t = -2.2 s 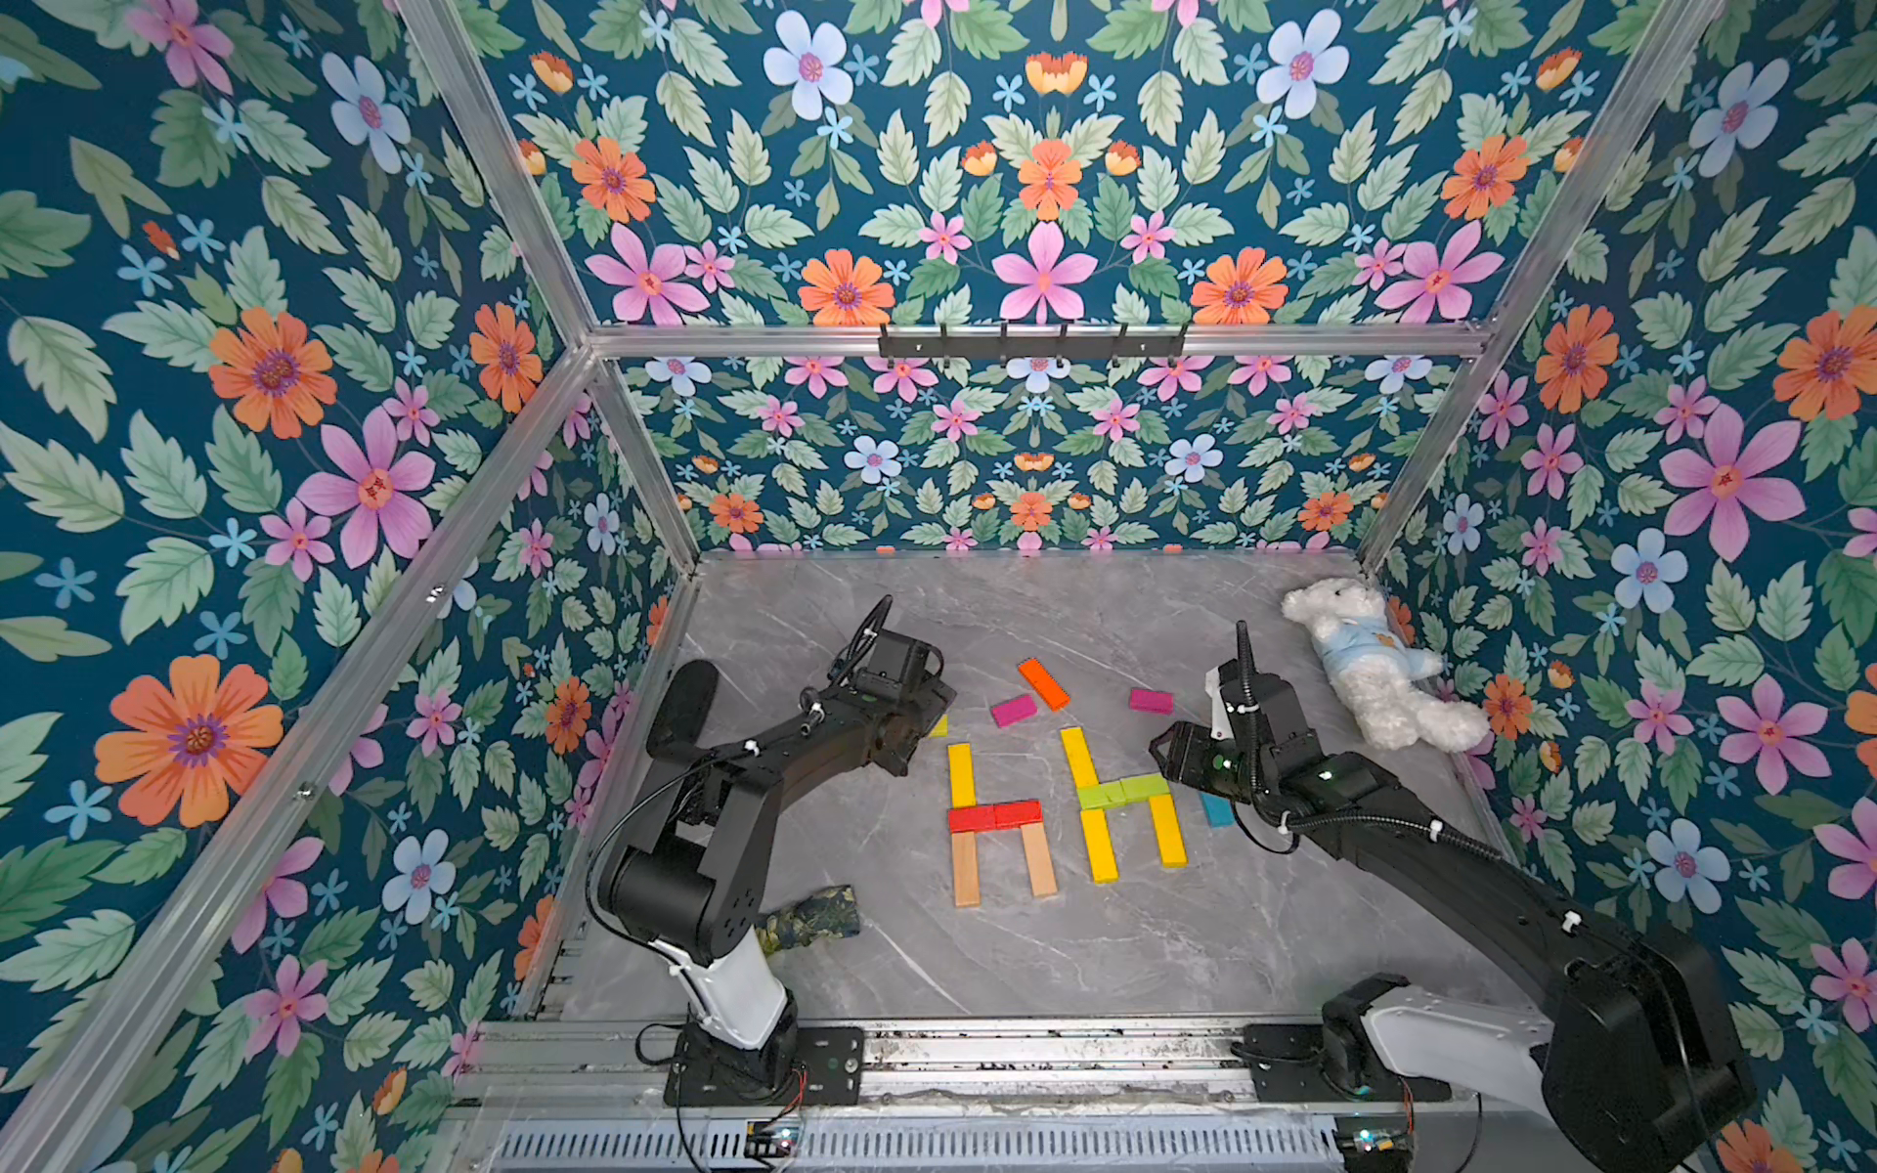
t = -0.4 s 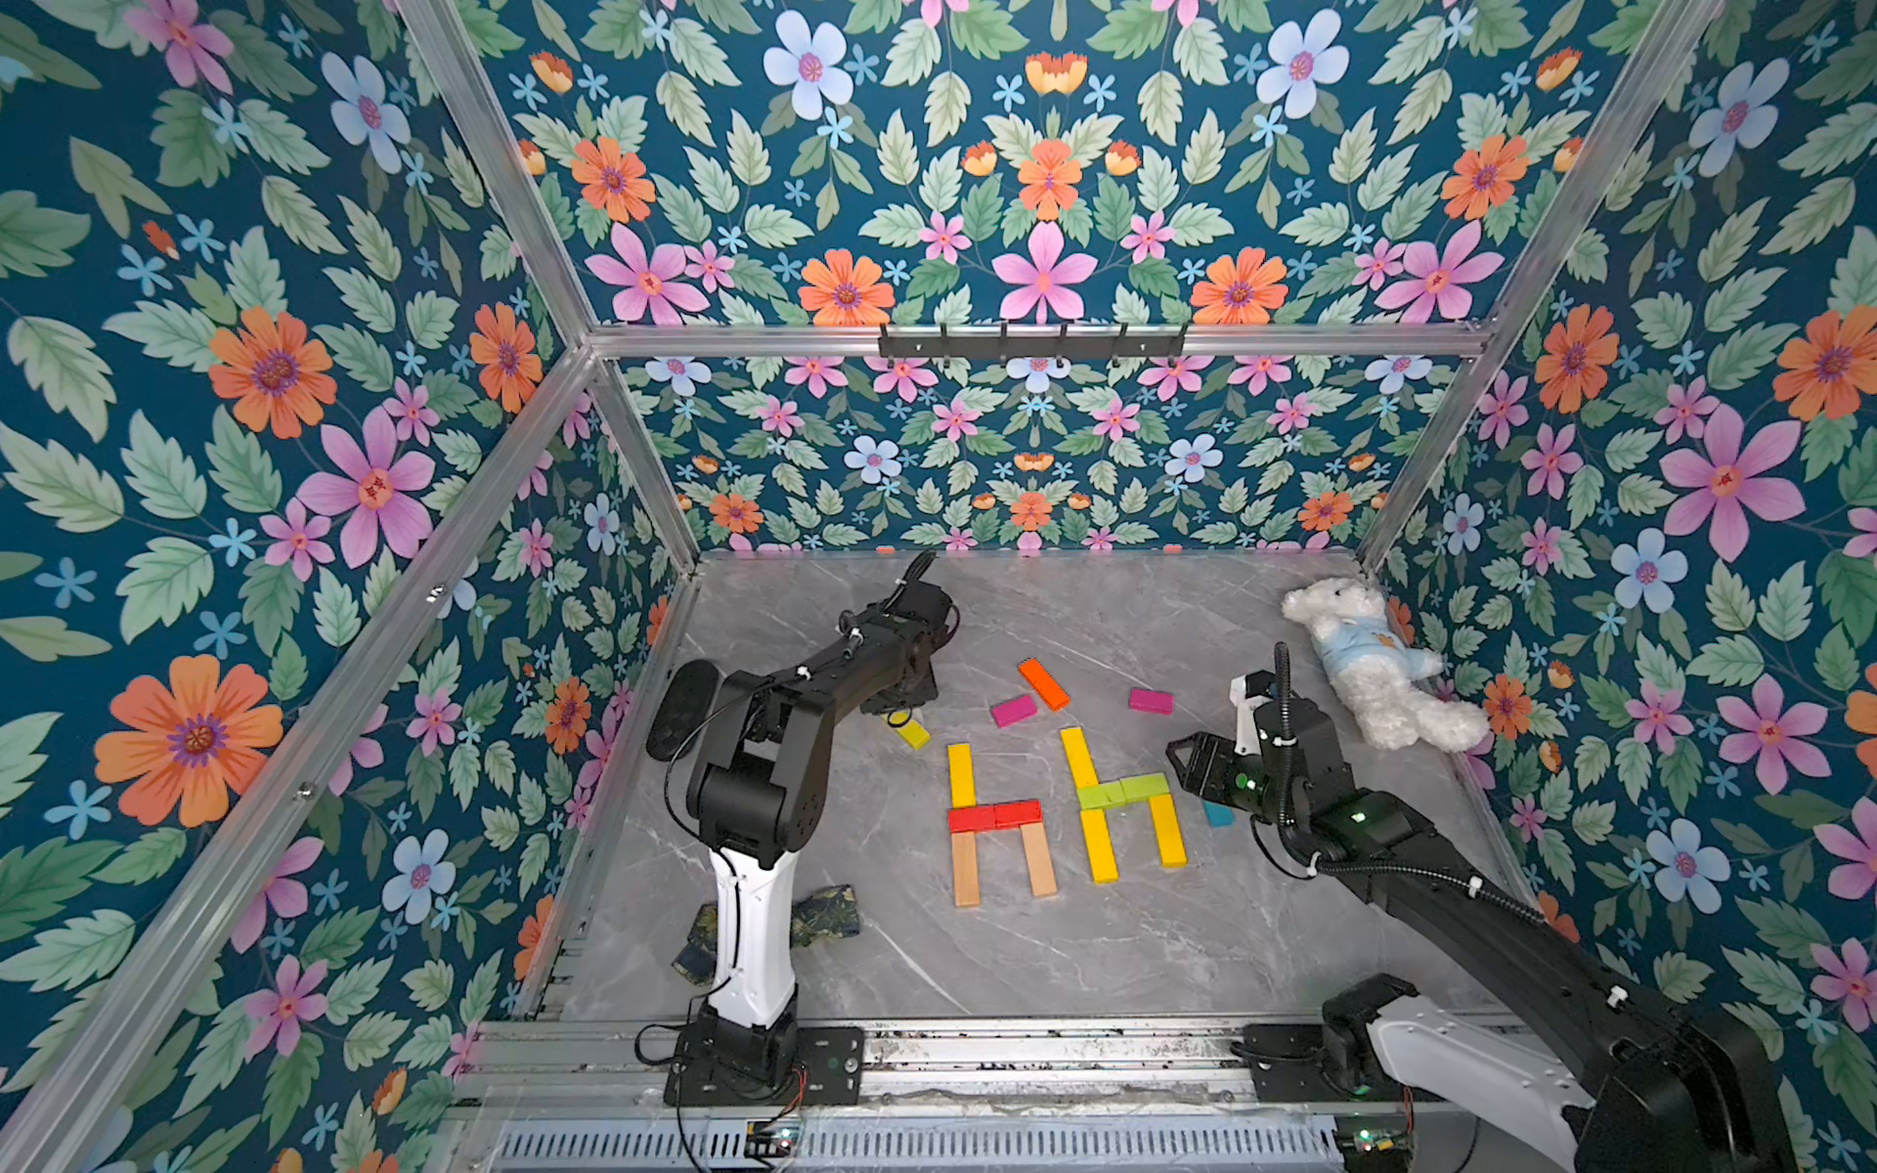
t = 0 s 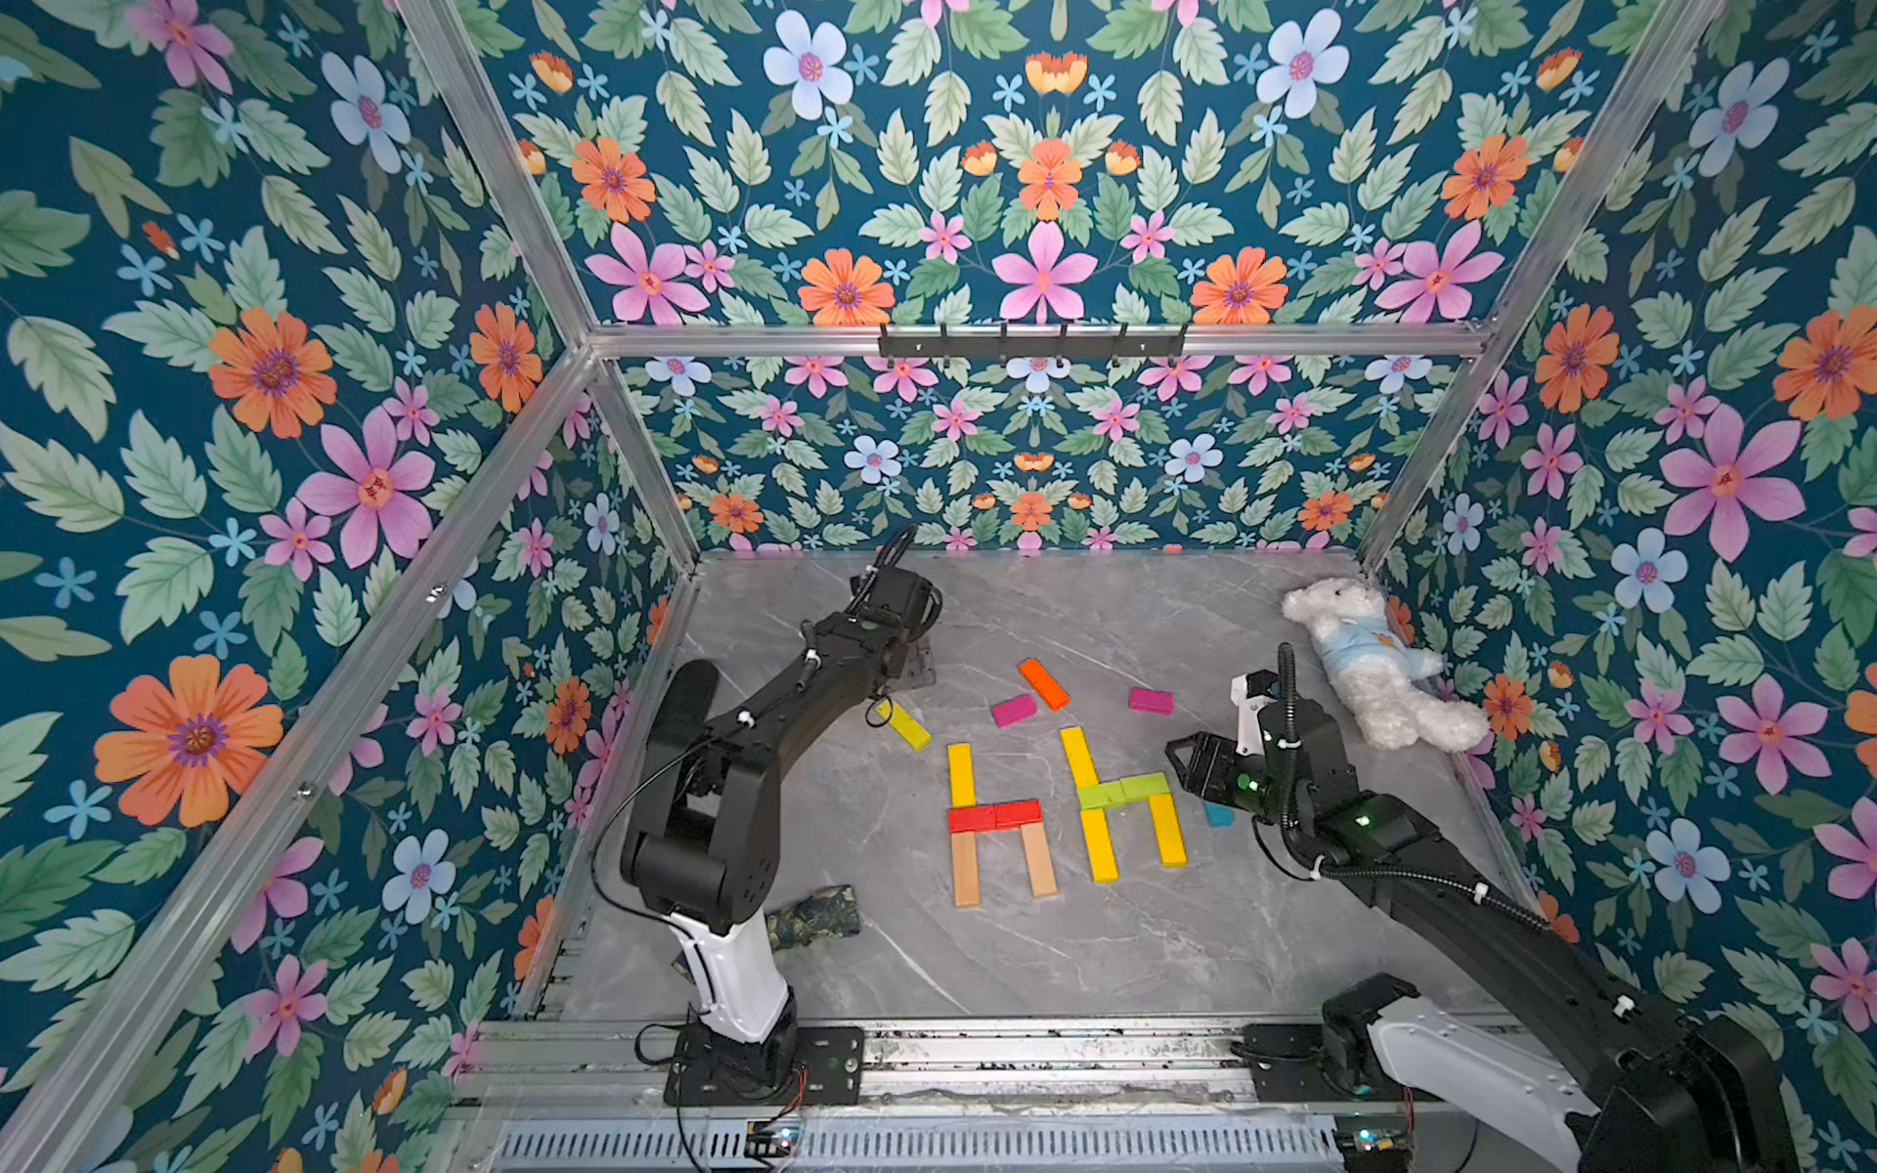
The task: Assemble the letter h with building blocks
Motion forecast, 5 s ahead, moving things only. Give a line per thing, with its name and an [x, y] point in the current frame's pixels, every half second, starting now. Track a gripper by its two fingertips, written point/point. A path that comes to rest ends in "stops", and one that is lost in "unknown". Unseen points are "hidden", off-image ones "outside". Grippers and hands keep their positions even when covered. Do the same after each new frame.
yellow block: [906, 724] [909, 727] [900, 733] [882, 740] [864, 748] [853, 749] hidden hidden hidden hidden hidden
left gripper: [930, 674]/[892, 689] [942, 704]/[895, 730] [935, 724]/[886, 745] [915, 735]/[867, 750] [894, 746]/[849, 755] [882, 749]/[838, 755] [912, 734]/[878, 747] [966, 711]/[949, 736] [1003, 694]/[999, 735] [978, 700]/[975, 756] [974, 708]/[968, 767]
right gripper: [1167, 748]/[1182, 786] [1164, 748]/[1182, 789] [1164, 748]/[1182, 789] [1163, 748]/[1181, 789] [1162, 748]/[1179, 789] [1161, 748]/[1179, 789] [1156, 729]/[1167, 768] [1146, 697]/[1148, 734] [1132, 669]/[1128, 702] stops

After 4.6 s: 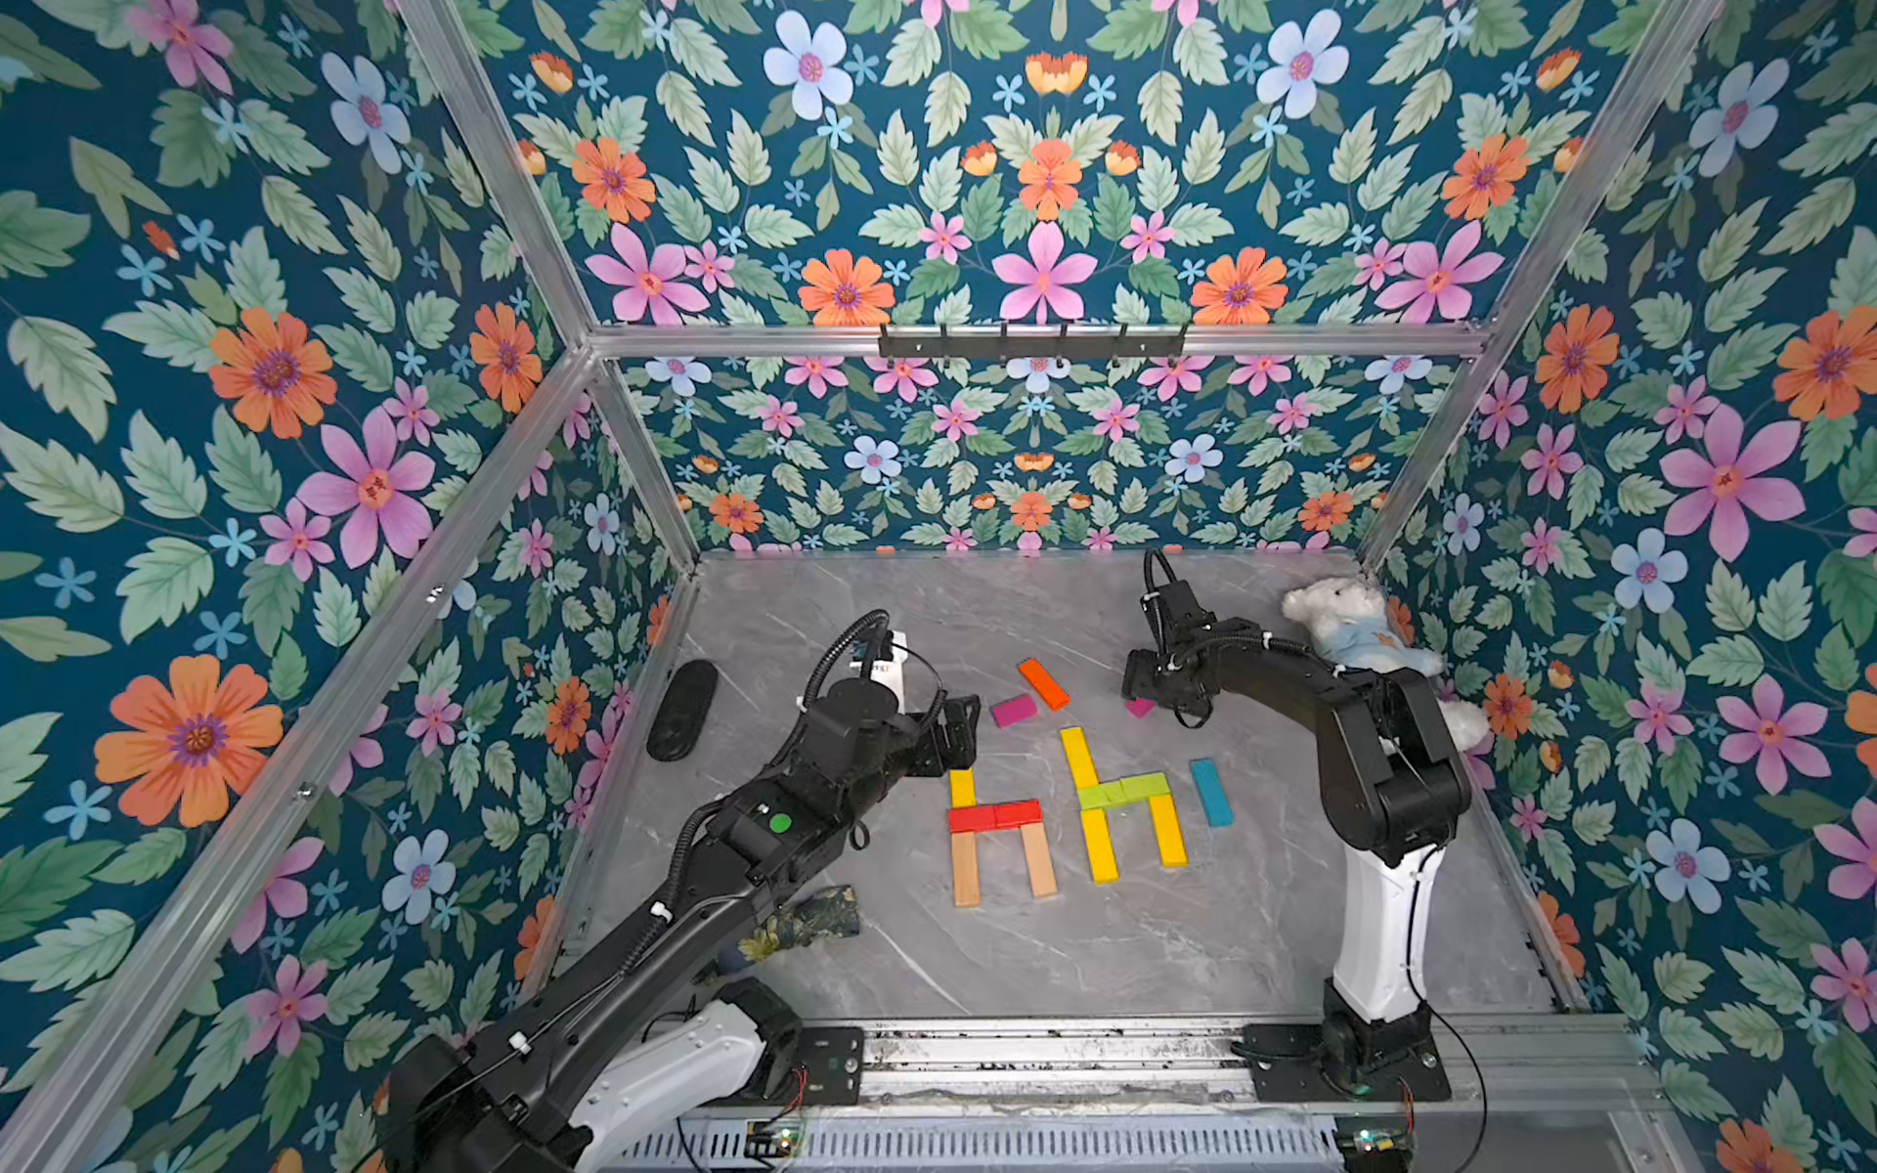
left gripper: [974, 701]/[971, 760] [974, 710]/[968, 768] [976, 720]/[970, 776] [974, 724]/[968, 782] [977, 718]/[968, 780] [971, 711]/[963, 775] [939, 702]/[934, 776] [882, 699]/[879, 789] [829, 731]/[828, 820] [821, 739]/[821, 830] [824, 739]/[824, 835]
right gripper: [1132, 666]/[1129, 698] [1129, 666]/[1129, 701] [1124, 650]/[1125, 685] [1118, 670]/[1124, 706] [1109, 689]/[1115, 727] [1118, 694]/[1123, 732] [1081, 708]/[1087, 747] [977, 749]/[988, 789] [829, 778]/[846, 819] [794, 783]/[813, 824] [790, 783]/[810, 824]

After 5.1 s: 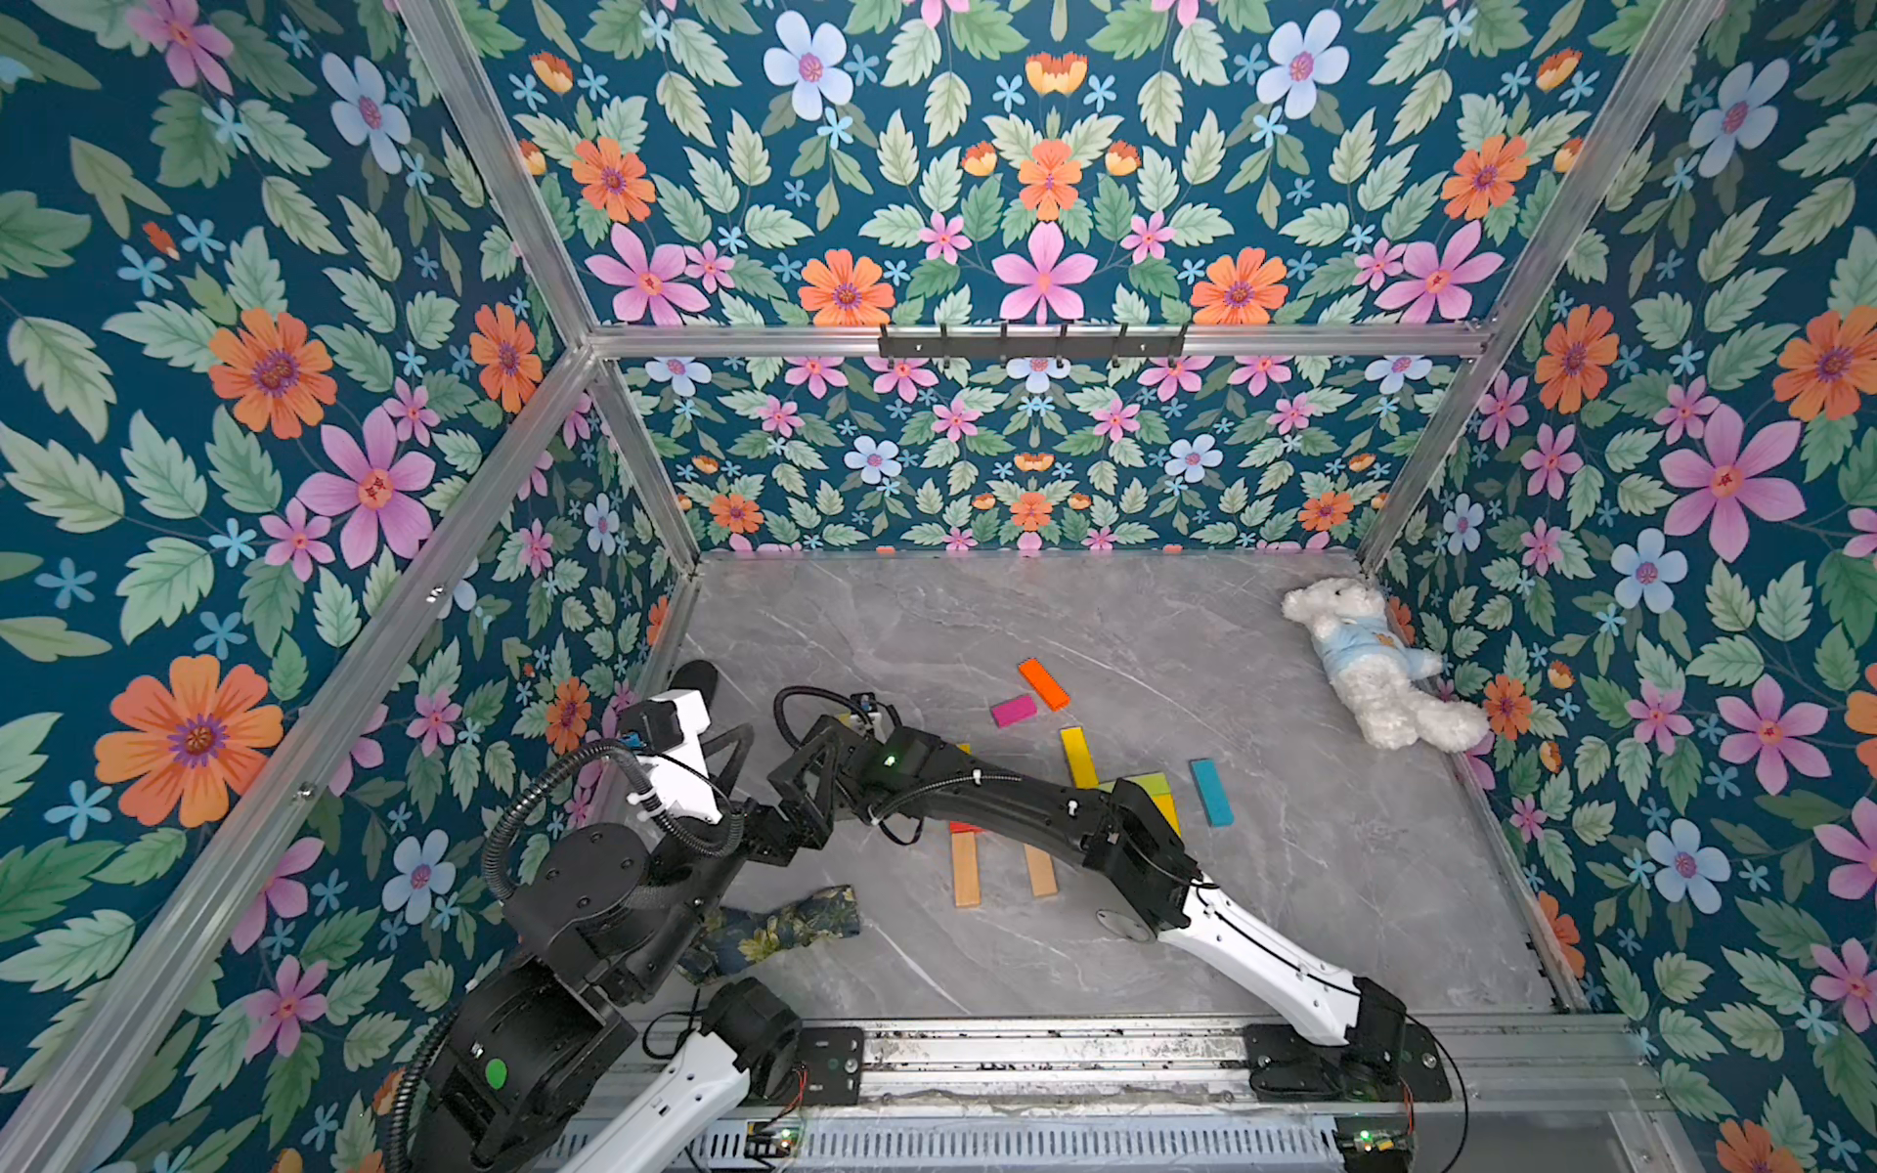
right gripper: [789, 783]/[810, 824] [806, 773]/[822, 813] [823, 763]/[834, 802] [808, 782]/[824, 820] [786, 799]/[810, 838] [785, 789]/[811, 828] [784, 778]/[812, 819] [803, 778]/[824, 819] [835, 785]/[844, 826] [869, 758]/[875, 798] [903, 722]/[909, 761]

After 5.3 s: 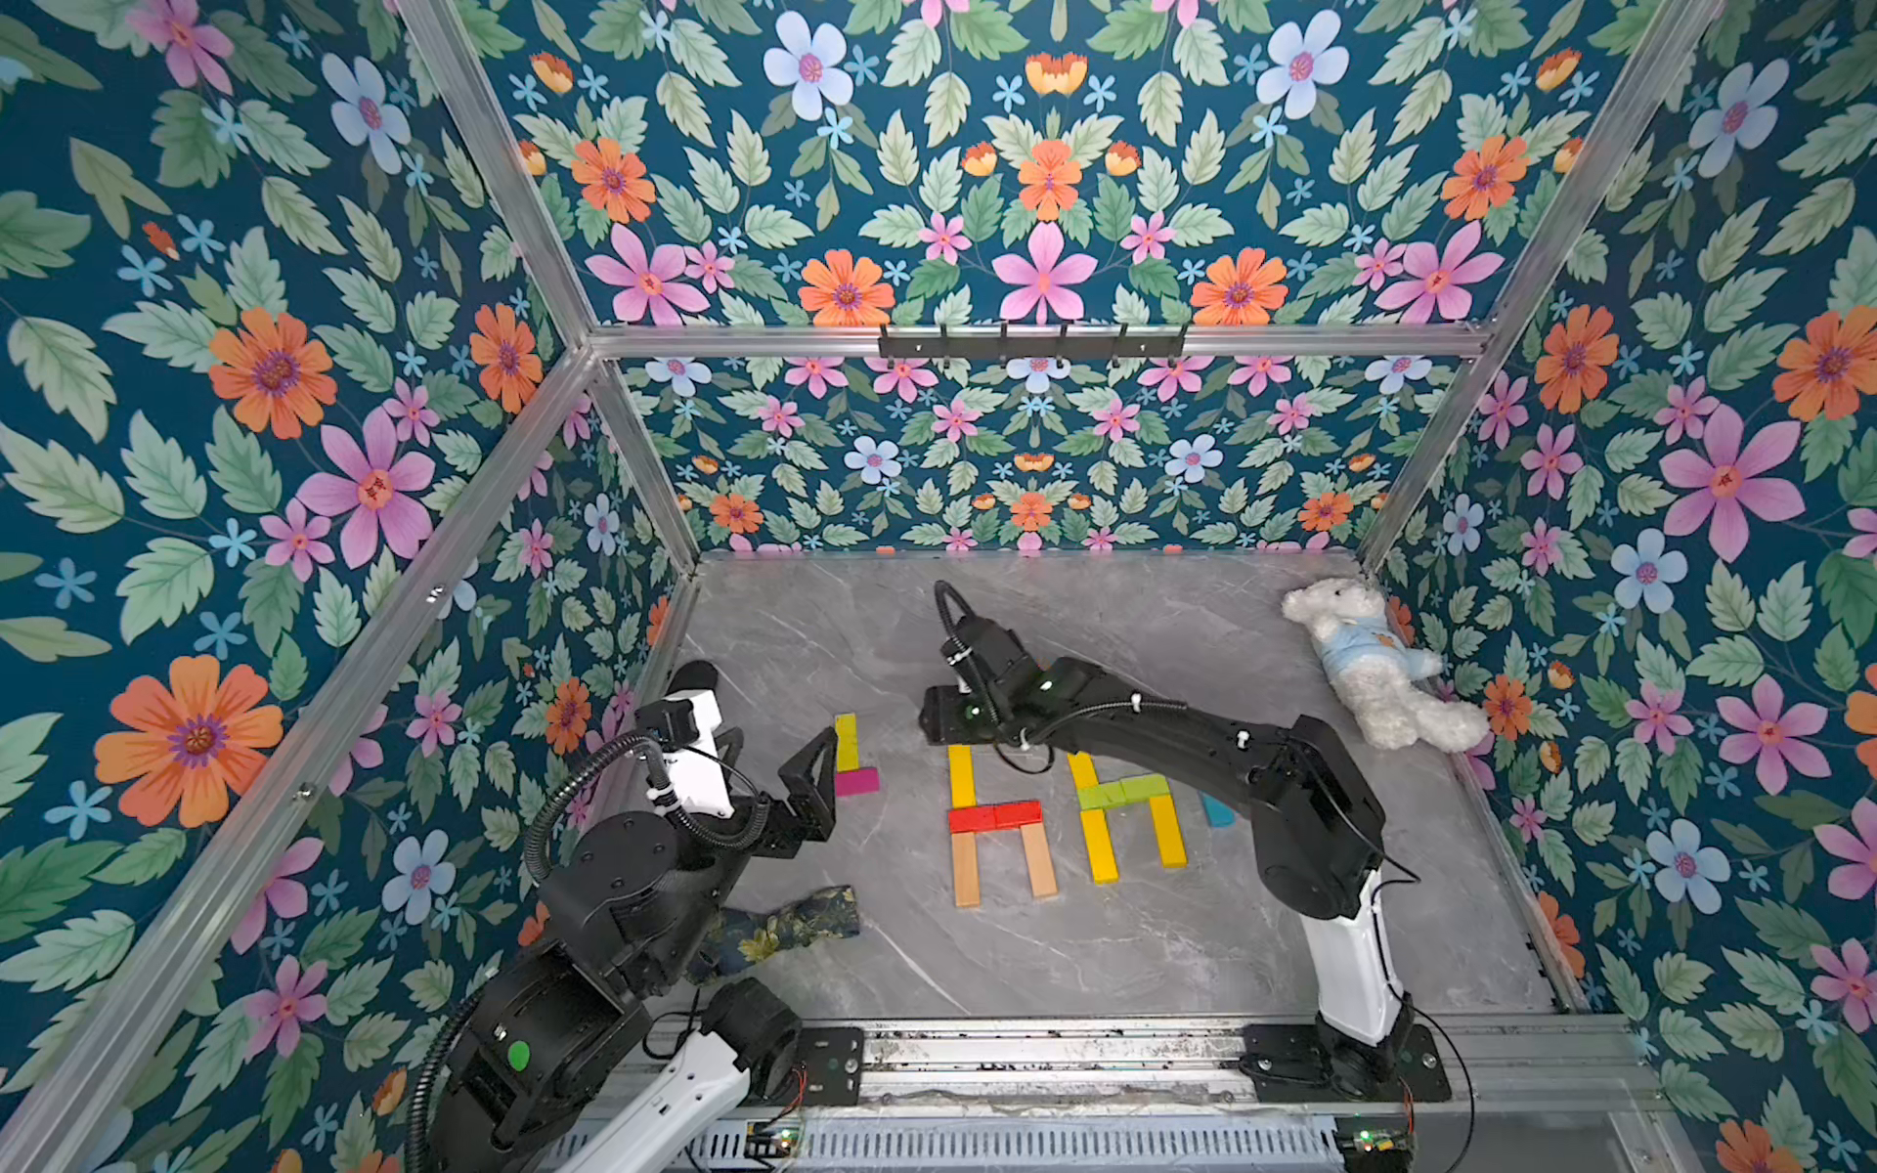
left gripper: [833, 730]/[830, 833] [842, 733]/[839, 830] [856, 724]/[853, 818] [912, 748]/[903, 821] [920, 758]/[910, 825] [921, 767]/[909, 831] [911, 769]/[899, 836] [892, 764]/[882, 836] [877, 759]/[869, 835] stops
right gripper: [924, 701]/[930, 739] [1012, 689]/[1021, 727] [997, 698]/[1009, 736] [991, 695]/[1003, 733] [985, 695]/[999, 733] [984, 688]/[997, 726] [964, 696]/[976, 734] [909, 734]/[923, 773] [865, 765]/[880, 803] stops

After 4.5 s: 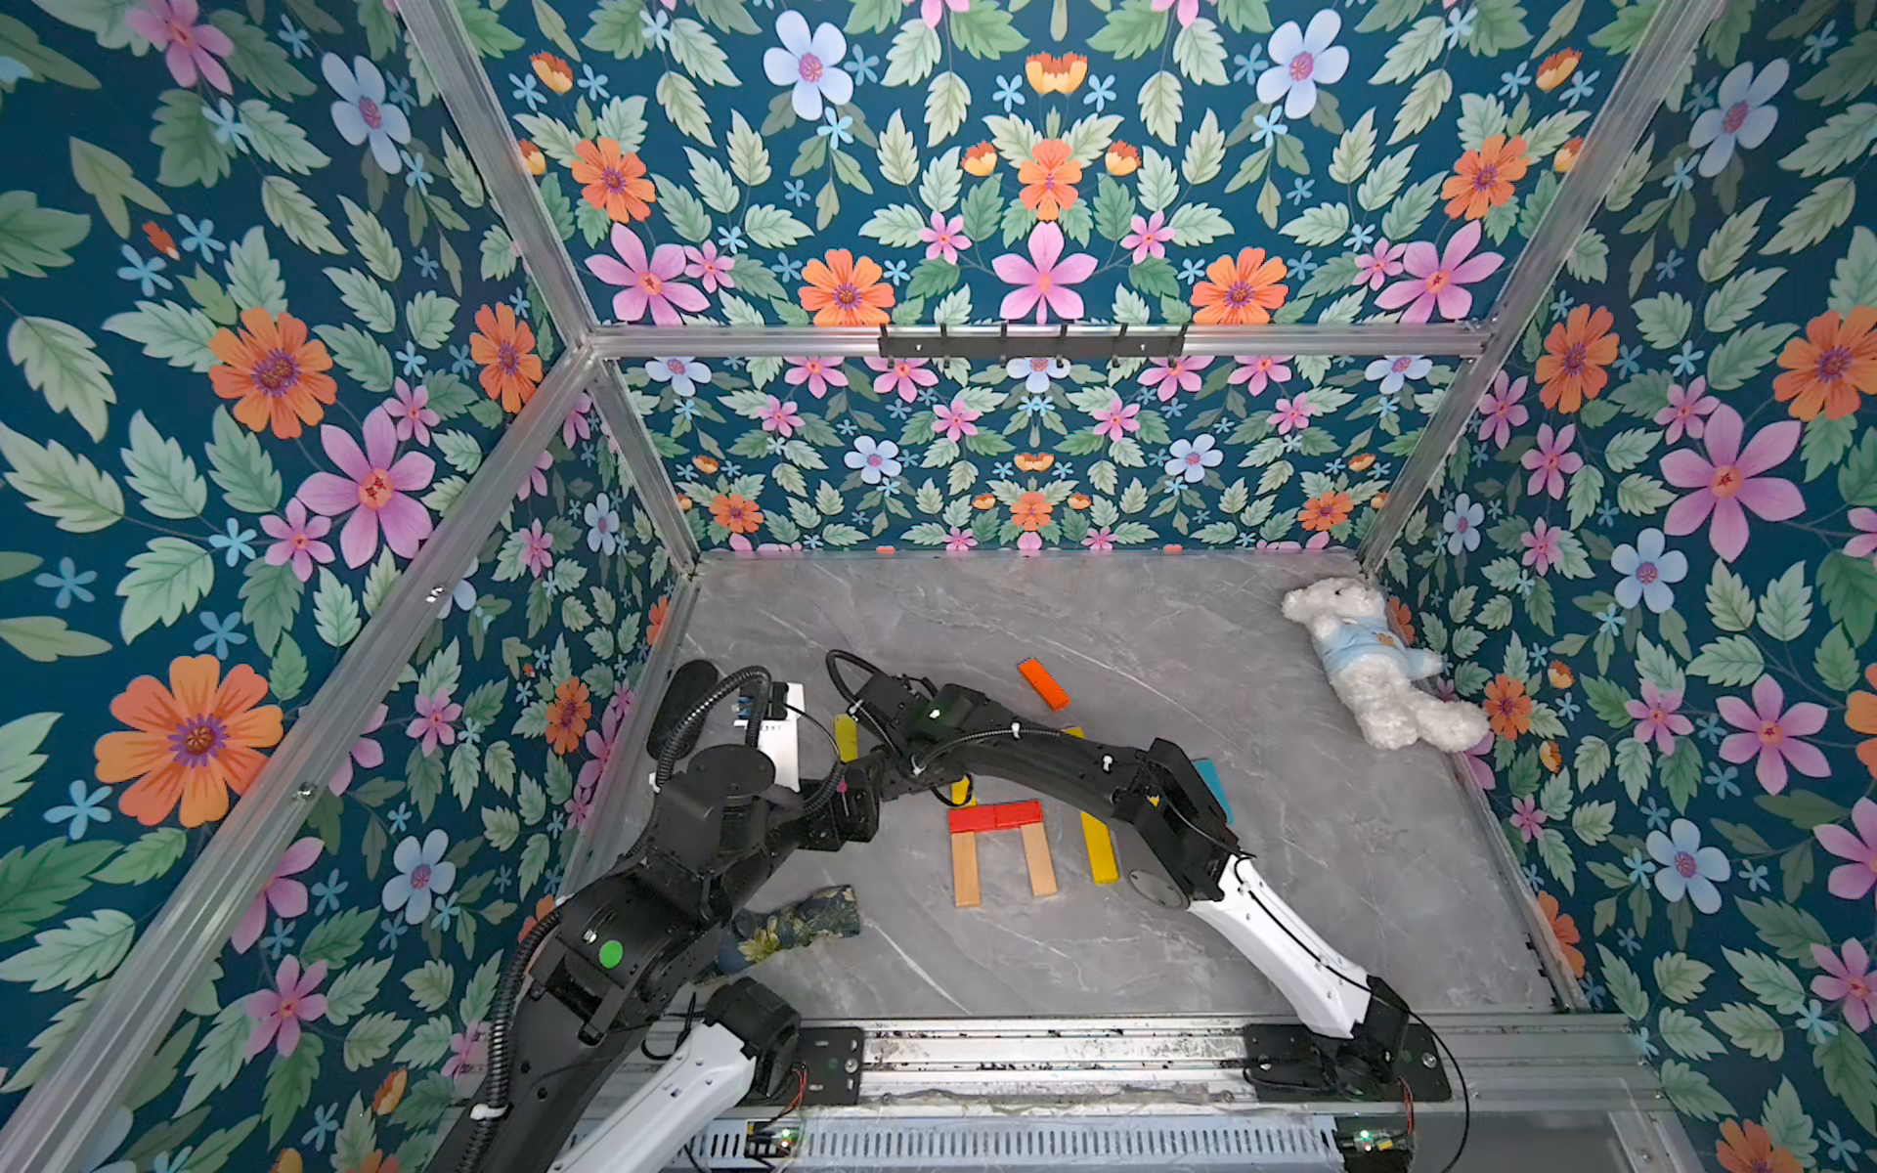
right gripper: [865, 762]/[880, 801] [869, 756]/[882, 794] [875, 753]/[886, 791] [881, 752]/[891, 790] [887, 751]/[896, 789] [885, 751]/[894, 789] [882, 751]/[891, 789] [900, 734]/[908, 772] [987, 672]/[998, 699] [1027, 689]/[1059, 674] [1032, 692]/[1065, 677]

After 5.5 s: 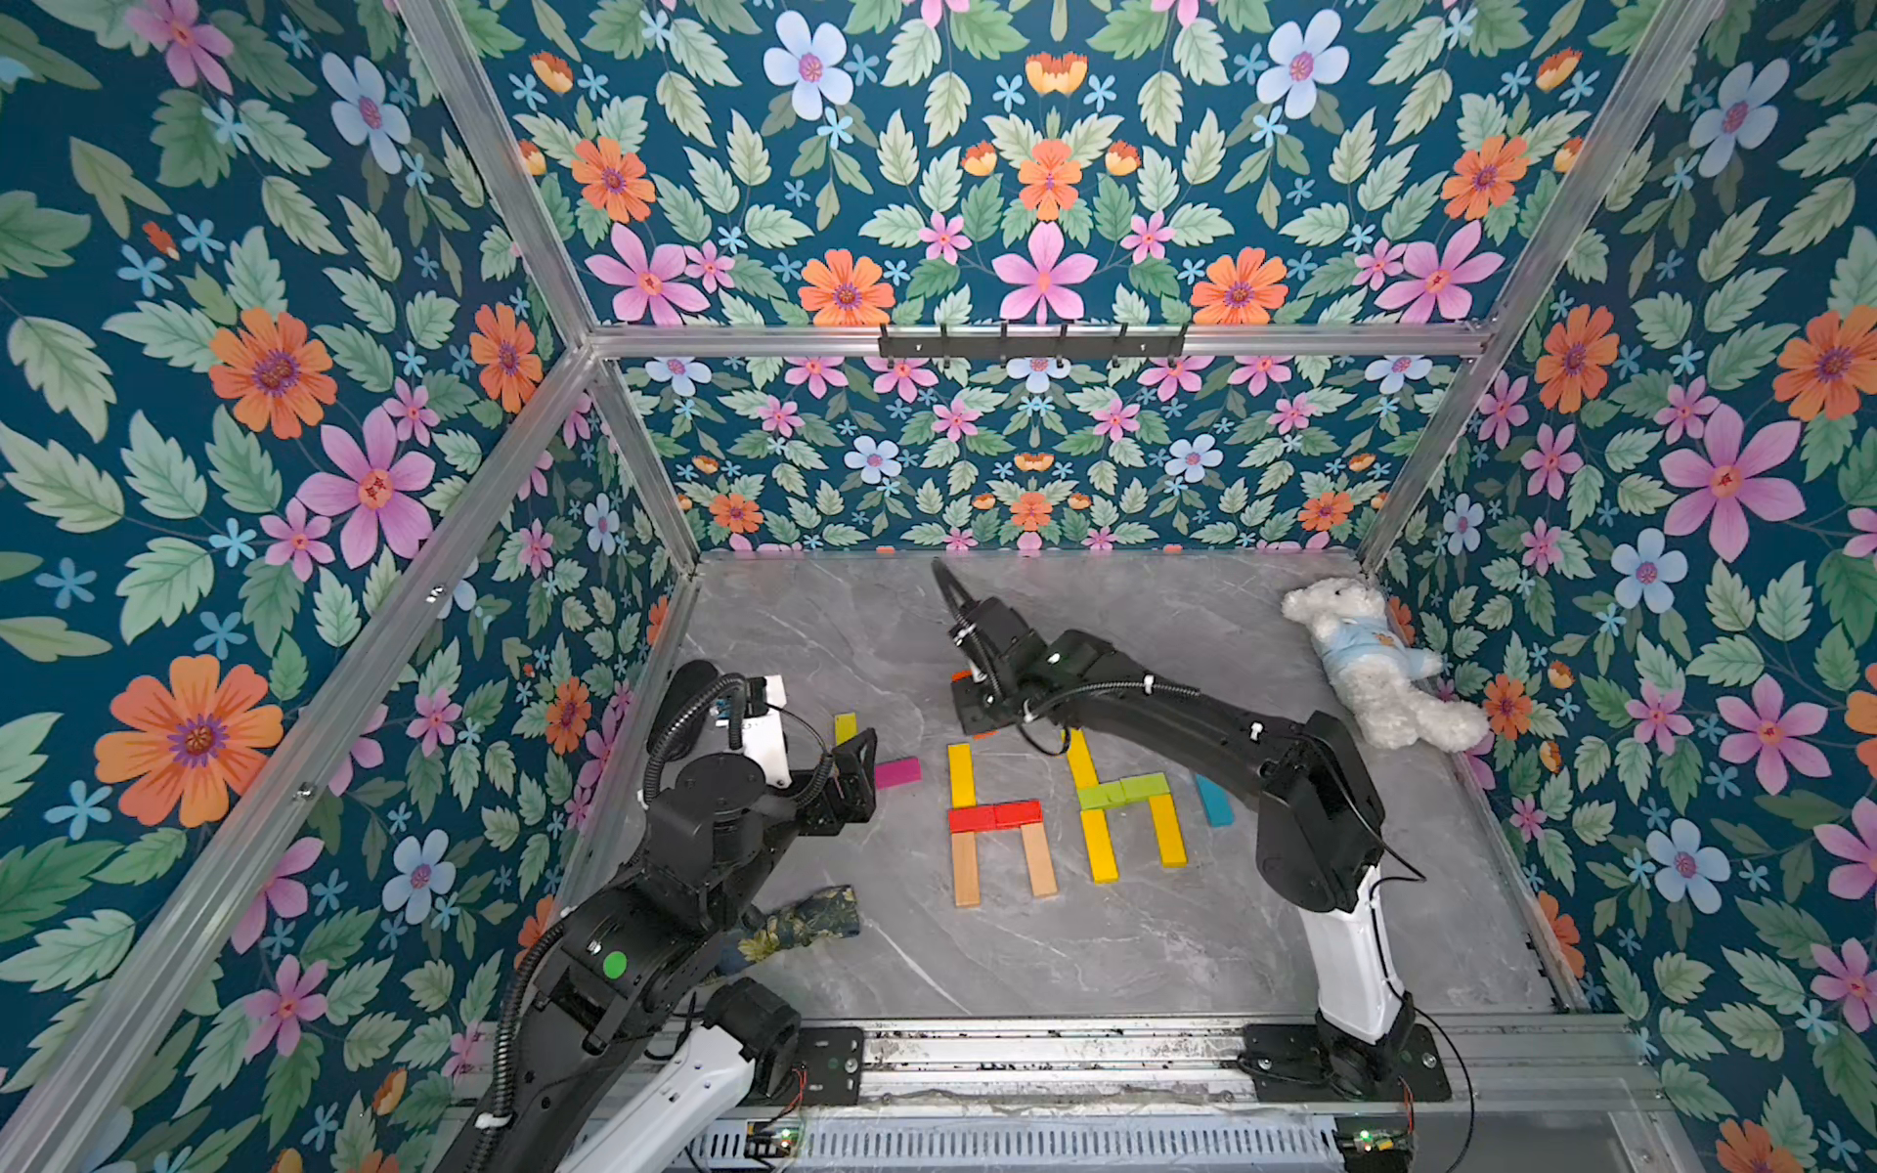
orange block: [971, 698] [873, 827] [848, 853] stops
left gripper: [874, 730]/[868, 815] [832, 738]/[829, 830] [812, 727]/[806, 831] [801, 721]/[792, 830] [798, 721]/[789, 830] stops
right gripper: [956, 707]/[991, 698] [856, 834]/[893, 825] [828, 859]/[866, 850] [819, 856]/[857, 847] stops

